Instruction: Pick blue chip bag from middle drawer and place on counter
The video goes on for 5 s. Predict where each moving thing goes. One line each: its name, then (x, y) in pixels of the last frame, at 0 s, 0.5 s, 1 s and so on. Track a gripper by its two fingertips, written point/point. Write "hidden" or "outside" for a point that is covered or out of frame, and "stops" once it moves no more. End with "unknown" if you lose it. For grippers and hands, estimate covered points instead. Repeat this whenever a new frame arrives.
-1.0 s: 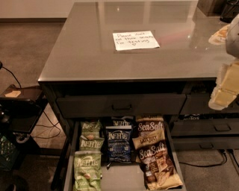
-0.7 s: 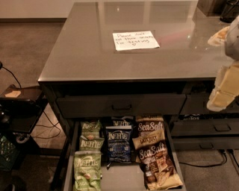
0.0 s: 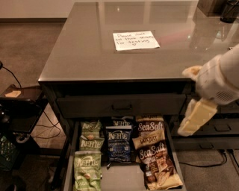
robot gripper: (181, 134)/(183, 73) (161, 148)/(164, 92) (144, 161)/(147, 109) (145, 162)/(147, 111) (139, 162)/(142, 114) (131, 163)/(135, 118) (123, 163)/(127, 122) (122, 163)/(127, 124) (122, 164)/(126, 126) (123, 164)/(127, 126) (122, 163)/(125, 126)

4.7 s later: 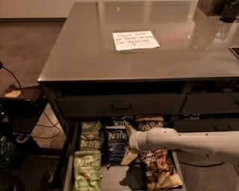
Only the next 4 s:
blue chip bag: (119, 145) (119, 145) (119, 145) (119, 146) (118, 149) (118, 148) (118, 149) (117, 151) (117, 153)
robot gripper: (123, 164)/(126, 126) (121, 162)/(124, 126) (122, 162)/(124, 126) (122, 160)/(124, 129) (121, 157)/(122, 133) (120, 154)/(121, 136) (120, 152)/(121, 138) (120, 151)/(121, 141) (120, 150)/(121, 144)

